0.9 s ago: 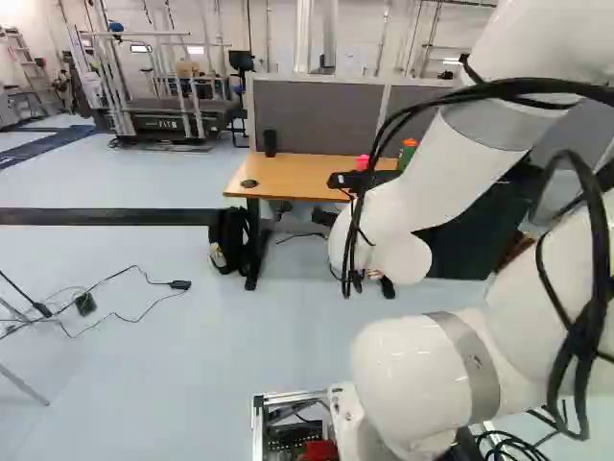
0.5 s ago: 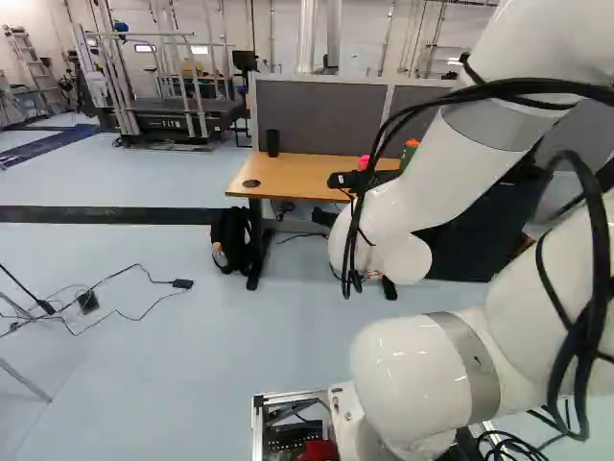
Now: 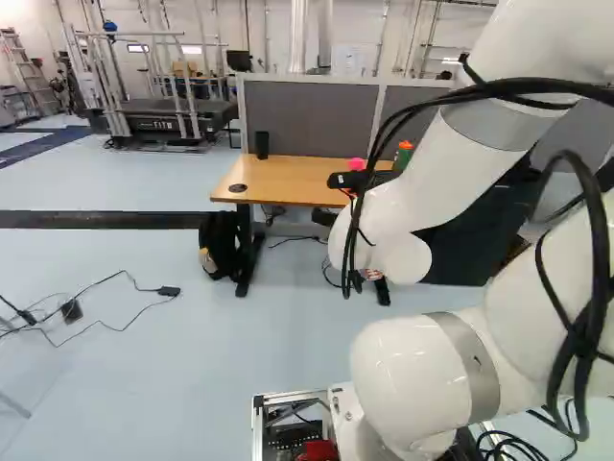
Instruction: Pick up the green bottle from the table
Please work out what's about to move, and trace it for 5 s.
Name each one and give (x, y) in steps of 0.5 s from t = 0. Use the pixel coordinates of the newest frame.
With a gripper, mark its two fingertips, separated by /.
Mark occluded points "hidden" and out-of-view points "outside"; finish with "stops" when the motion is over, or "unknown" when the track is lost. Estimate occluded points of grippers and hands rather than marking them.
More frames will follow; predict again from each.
green bottle with orange cap: (402, 161) (375, 164) (351, 166) (336, 168) (331, 173) (329, 180) (328, 186) stops
robot's right gripper: (314, 205)/(356, 204) (314, 205)/(356, 204) (314, 205)/(356, 204) (314, 205)/(356, 204) (314, 205)/(356, 204) (314, 205)/(356, 204) (313, 203)/(354, 202) (311, 196)/(350, 195) (308, 189)/(346, 188) (306, 196)/(342, 195) (304, 191)/(338, 190)

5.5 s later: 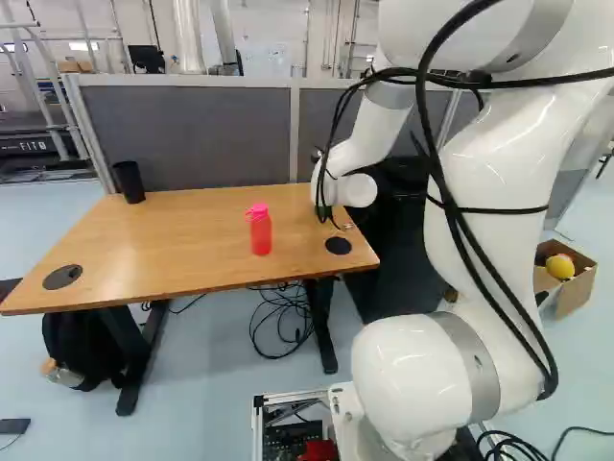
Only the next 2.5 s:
green bottle with orange cap: (327, 190) (325, 187) (323, 186) (322, 189) (326, 195) (333, 206)
robot's right gripper: (313, 190)/(327, 190) (311, 187)/(326, 187) (308, 184)/(324, 183) (306, 186)/(323, 185) (311, 190)/(328, 189) (319, 198)/(337, 198)

